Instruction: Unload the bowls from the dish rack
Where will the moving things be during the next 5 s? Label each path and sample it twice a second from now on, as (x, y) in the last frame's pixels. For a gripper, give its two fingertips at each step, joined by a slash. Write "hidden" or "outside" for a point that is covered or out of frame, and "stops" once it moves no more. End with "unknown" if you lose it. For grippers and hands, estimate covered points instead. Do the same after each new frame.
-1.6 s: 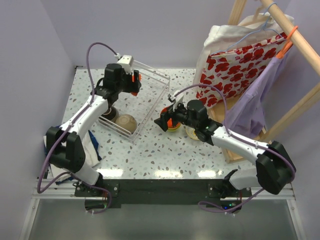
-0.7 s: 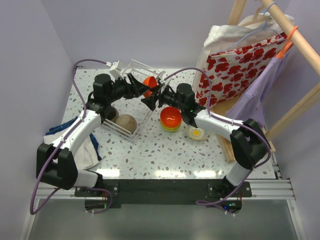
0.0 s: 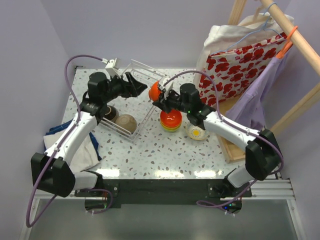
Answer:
orange bowl: (155, 91) (163, 105) (170, 116) (171, 116) (171, 116) (171, 116) hidden (171, 116) stops
tan bowl with black interior: (126, 124) (126, 124) (126, 124) (126, 124) (126, 124) (126, 124) (126, 124) (126, 124) (126, 124) (128, 124) (131, 119)
robot's left gripper: (136, 85)/(147, 86) (113, 93)/(130, 95) (109, 99)/(127, 102) (99, 98)/(118, 100) (99, 98)/(118, 100) (99, 98)/(118, 100) (104, 99)/(122, 102) (116, 105)/(133, 109) (116, 117)/(133, 117) (120, 118)/(133, 117) (126, 111)/(135, 110)
robot's right gripper: (154, 102)/(154, 101) (179, 118)/(180, 118) (174, 120)/(175, 119) (169, 124)/(169, 123) (167, 128)/(173, 118) (165, 130)/(172, 119) (161, 133)/(169, 123) (165, 129)/(175, 119) (171, 133)/(180, 122) stops

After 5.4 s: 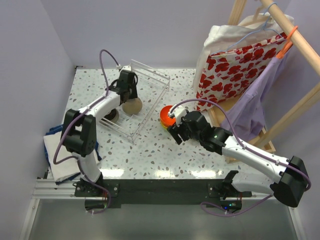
tan bowl with black interior: (132, 106) (130, 104) (130, 104) (125, 98) (120, 97) (119, 96) (119, 95) (119, 95) (119, 94) (118, 91) hidden
robot's left gripper: (127, 95)/(134, 94) (121, 89)/(134, 90) (123, 99)/(136, 101) (116, 91)/(128, 94) (119, 87)/(133, 96) (123, 89)/(135, 98) (120, 91)/(131, 100) (120, 92)/(130, 100) (122, 92)/(130, 99) (121, 87)/(131, 93) (126, 89)/(139, 93)
robot's right gripper: (172, 134)/(181, 124) (172, 134)/(181, 124) (172, 134)/(181, 124) (172, 135)/(182, 125) (172, 135)/(182, 125) (172, 135)/(182, 125) (173, 136)/(182, 126) (173, 137)/(182, 126) (172, 137)/(181, 127) (170, 137)/(179, 126) (162, 133)/(172, 122)

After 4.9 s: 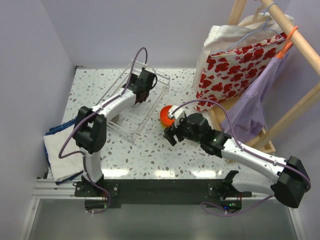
tan bowl with black interior: hidden (126, 91) (133, 92) (140, 92) (145, 89) (153, 98) (185, 110) hidden hidden hidden hidden
robot's left gripper: (126, 89)/(138, 94) (120, 85)/(133, 85) (129, 92)/(141, 91) (133, 91)/(144, 88) (136, 91)/(146, 88) (123, 80)/(140, 79) (104, 93)/(123, 93) (103, 96)/(122, 98) (100, 96)/(119, 97) stops
robot's right gripper: (164, 135)/(173, 123) (151, 124)/(160, 113) (137, 113)/(145, 101) (136, 104)/(143, 94) (138, 100)/(139, 99) (150, 107)/(151, 106) (177, 116)/(178, 115) (185, 140)/(186, 139) (176, 154)/(176, 153) (174, 157)/(174, 156) (170, 163)/(175, 151)

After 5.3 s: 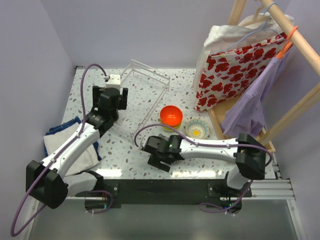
dark patterned bowl with beige interior: (110, 115) (110, 115) (111, 114) (117, 110) (125, 103) (128, 99) (126, 96) (123, 95) (122, 94) stops
robot's left gripper: (100, 96)/(120, 98) (103, 105)/(122, 106) (104, 111)/(122, 112) (113, 105)/(130, 105) (126, 92)/(142, 93) (124, 93)/(139, 102) (126, 95)/(139, 104) (123, 93)/(135, 102) (122, 91)/(132, 100) (122, 91)/(131, 98) (121, 87)/(131, 93)
robot's right gripper: (166, 164)/(172, 147) (160, 155)/(169, 137) (163, 157)/(172, 139) (167, 155)/(176, 138) (167, 153)/(178, 137) (167, 154)/(177, 137) (167, 155)/(177, 138) (167, 155)/(176, 139) (166, 155)/(176, 139) (166, 156)/(175, 139) (161, 153)/(172, 136)

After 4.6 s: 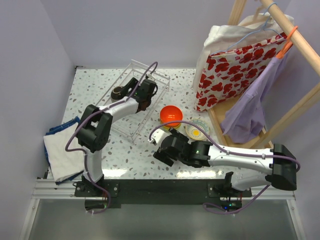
dark patterned bowl with beige interior: (118, 94) (119, 94) (123, 96) (127, 94) (133, 89) (138, 88) (147, 93) (165, 110) (173, 135) (175, 144) (175, 146)
robot's left gripper: (121, 89)/(130, 96) (119, 89)/(131, 94) (120, 88)/(133, 91) (122, 86)/(135, 85) (127, 83)/(140, 80) (130, 85)/(142, 82) (122, 77)/(139, 76) (102, 98)/(121, 102) (96, 108)/(116, 111) (91, 108)/(112, 108) (91, 108)/(111, 109)
robot's right gripper: (165, 155)/(175, 138) (158, 149)/(170, 133) (150, 129)/(162, 115) (138, 109)/(149, 99) (131, 100)/(141, 91) (133, 95)/(134, 95) (142, 101)/(143, 100) (165, 119)/(165, 118) (174, 147)/(174, 146) (173, 154)/(173, 153) (174, 156)/(175, 155)

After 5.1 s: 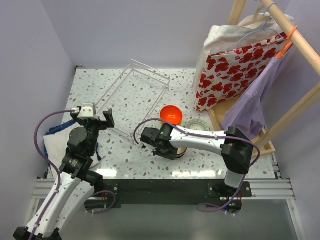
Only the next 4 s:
robot's left gripper: (91, 108)/(111, 109) (91, 108)/(111, 109) (91, 108)/(111, 108) (91, 108)/(111, 108) (90, 109)/(111, 110) (75, 113)/(98, 111) (73, 120)/(95, 118) (71, 121)/(93, 118) (70, 122)/(92, 118)
robot's right gripper: (174, 157)/(175, 155) (172, 160)/(174, 152) (168, 160)/(173, 151) (169, 159)/(175, 150) (167, 146)/(180, 134) (196, 125)/(217, 119) (202, 126)/(223, 121) (206, 124)/(228, 120) (208, 124)/(230, 120)

